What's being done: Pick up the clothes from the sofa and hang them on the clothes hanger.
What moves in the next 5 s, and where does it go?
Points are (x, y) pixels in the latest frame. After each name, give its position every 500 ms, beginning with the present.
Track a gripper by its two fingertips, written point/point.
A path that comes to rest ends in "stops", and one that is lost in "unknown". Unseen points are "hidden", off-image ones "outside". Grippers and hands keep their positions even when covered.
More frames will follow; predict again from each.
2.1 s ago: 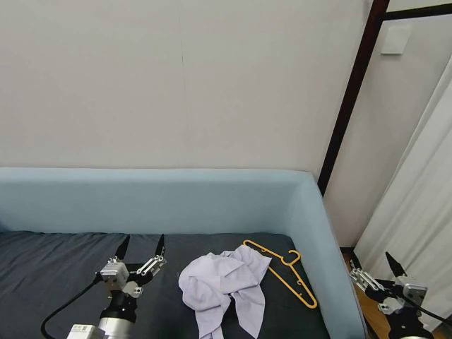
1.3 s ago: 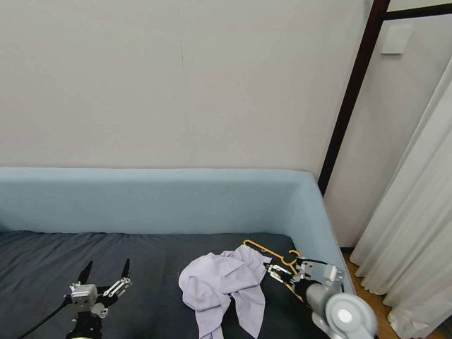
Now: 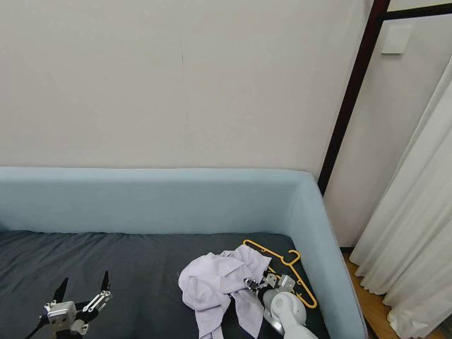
lavender shirt: (225, 285) (226, 277) (227, 268) (230, 246) (243, 208) (253, 220) (245, 269) (243, 277) (244, 275) (250, 273) (252, 277)
robot's left gripper: (68, 280)/(105, 273) (64, 280)/(101, 273) (67, 278)/(104, 270) (58, 277)/(95, 269) (60, 269)/(97, 261) (66, 268)/(102, 261) (68, 270)/(105, 262) (60, 273)/(97, 264) (67, 272)/(104, 264) (96, 273)/(128, 267) (124, 263)/(153, 262)
robot's right gripper: (255, 288)/(246, 280) (246, 283)/(246, 282) (248, 235)/(247, 235) (244, 156)/(244, 156) (261, 71)/(261, 70) (234, 131)/(234, 131) (217, 290)/(216, 290) (209, 324)/(198, 328) (245, 290)/(222, 288) (288, 251)/(265, 248) (309, 275)/(284, 268)

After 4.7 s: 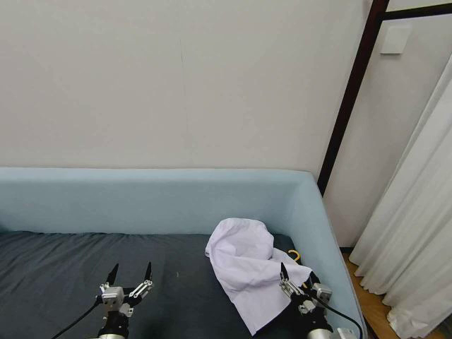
lavender shirt: (252, 273) (252, 279) (251, 282) (251, 282) (251, 282) (251, 282) (252, 279) (256, 266) (278, 220) (253, 298) (251, 300)
robot's left gripper: (117, 267)/(147, 264) (122, 265)/(151, 264) (87, 267)/(119, 263) (71, 282)/(107, 275) (71, 283)/(108, 275) (64, 285)/(102, 276) (54, 279)/(92, 269) (72, 268)/(107, 260) (79, 264)/(113, 256) (69, 270)/(106, 261) (51, 275)/(90, 265)
robot's right gripper: (308, 269)/(283, 263) (297, 290)/(270, 284) (275, 314)/(248, 309) (270, 263)/(252, 252) (274, 262)/(258, 257) (265, 266)/(259, 265) (258, 254)/(258, 254) (263, 198)/(263, 198) (287, 124)/(287, 124) (211, 264)/(211, 264) (190, 303)/(180, 307)

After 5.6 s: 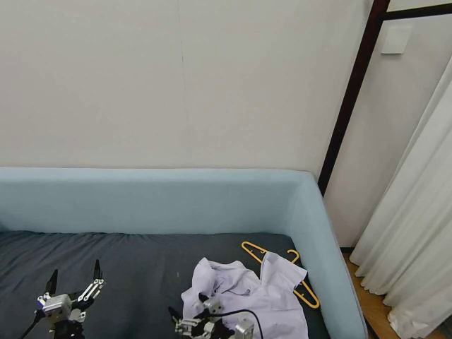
lavender shirt: (248, 302) (247, 302) (246, 303) (245, 303) (245, 303) (245, 303) (245, 300) (242, 287) (239, 267) (242, 274) (244, 280)
robot's left gripper: (57, 272)/(95, 262) (63, 269)/(100, 260) (61, 269)/(98, 260) (66, 269)/(102, 260) (61, 273)/(98, 263) (49, 276)/(88, 265) (54, 273)/(92, 262) (55, 271)/(93, 261) (56, 266)/(93, 257) (63, 265)/(99, 257) (72, 267)/(107, 259)
robot's right gripper: (196, 297)/(171, 309) (218, 275)/(197, 292) (214, 285)/(210, 318) (233, 264)/(221, 288) (254, 260)/(238, 274) (246, 275)/(240, 284) (242, 266)/(242, 266) (235, 212)/(235, 212) (240, 165)/(240, 165) (226, 200)/(226, 200) (251, 319)/(251, 319)

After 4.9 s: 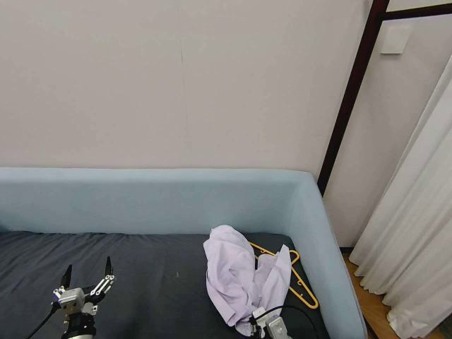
lavender shirt: (244, 280) (245, 281) (245, 282) (245, 282) (245, 282) (244, 281) (243, 281) (241, 277) (237, 273) (234, 268) (232, 265)
robot's left gripper: (70, 267)/(105, 259) (69, 267)/(104, 259) (76, 268)/(111, 260) (67, 270)/(103, 261) (68, 269)/(103, 260) (72, 268)/(106, 259) (72, 268)/(106, 260) (69, 269)/(104, 261) (67, 270)/(103, 261) (84, 262)/(118, 256) (152, 255)/(179, 260)
robot's right gripper: (250, 311)/(250, 311) (265, 335)/outside (254, 297)/(242, 325) (244, 300)/(238, 330) (242, 307)/(240, 324) (231, 313)/(231, 314) (232, 308)/(230, 318) (229, 306)/(227, 322) (224, 307)/(224, 307) (224, 238)/(224, 238) (222, 195)/(222, 195)

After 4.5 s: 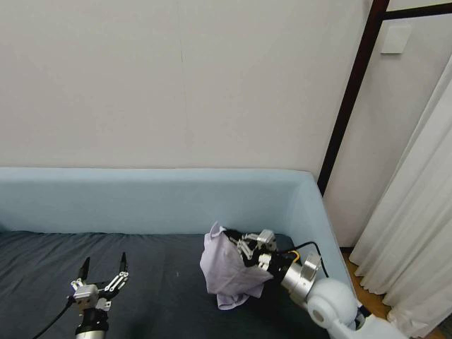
lavender shirt: (234, 268) (232, 265) (231, 263) (230, 261) (228, 261) (230, 260) (209, 259) (204, 262) (215, 268) stops
robot's left gripper: (84, 262)/(118, 256) (152, 255)/(179, 260) (183, 261)/(206, 269) (196, 258)/(216, 265) (202, 255)/(210, 258) (189, 238)/(190, 238) (127, 167)/(127, 167) (173, 242)/(173, 243) (167, 263)/(174, 269) (172, 274)/(191, 295) (175, 276)/(196, 295)
robot's right gripper: (224, 238)/(224, 238) (222, 195)/(222, 195) (217, 199)/(217, 199) (219, 197)/(219, 197) (220, 200)/(220, 200) (235, 195)/(235, 195) (255, 144)/(255, 144) (250, 162)/(250, 163) (240, 167)/(240, 167) (244, 167)/(244, 167) (246, 166)/(246, 166)

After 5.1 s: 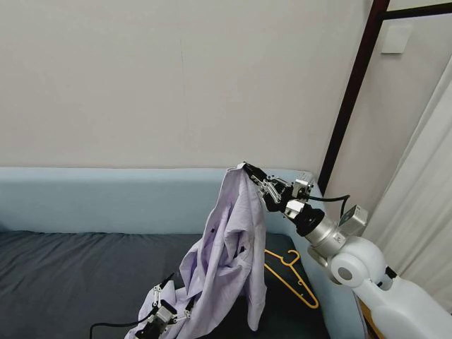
lavender shirt: (217, 268) (216, 268) (216, 268) (215, 267) (211, 257) (203, 242) (184, 215) (185, 238) (178, 265) (168, 292) (167, 297)
robot's left gripper: (173, 276)/(195, 293) (175, 266)/(200, 279) (178, 268)/(199, 279) (189, 277)/(195, 281) (179, 259)/(179, 259) (115, 189)/(116, 189) (52, 113)/(52, 113) (84, 183)/(84, 183) (101, 203)/(101, 203) (86, 207)/(87, 207) (91, 206)/(91, 206)
robot's right gripper: (246, 166)/(246, 166) (244, 165)/(244, 165) (246, 165)/(245, 165) (246, 166)/(246, 166) (259, 163)/(258, 163) (274, 143)/(274, 143) (279, 127)/(278, 127) (274, 185)/(273, 185) (239, 219)/(238, 219) (279, 263)/(266, 263) (304, 266)/(285, 271)

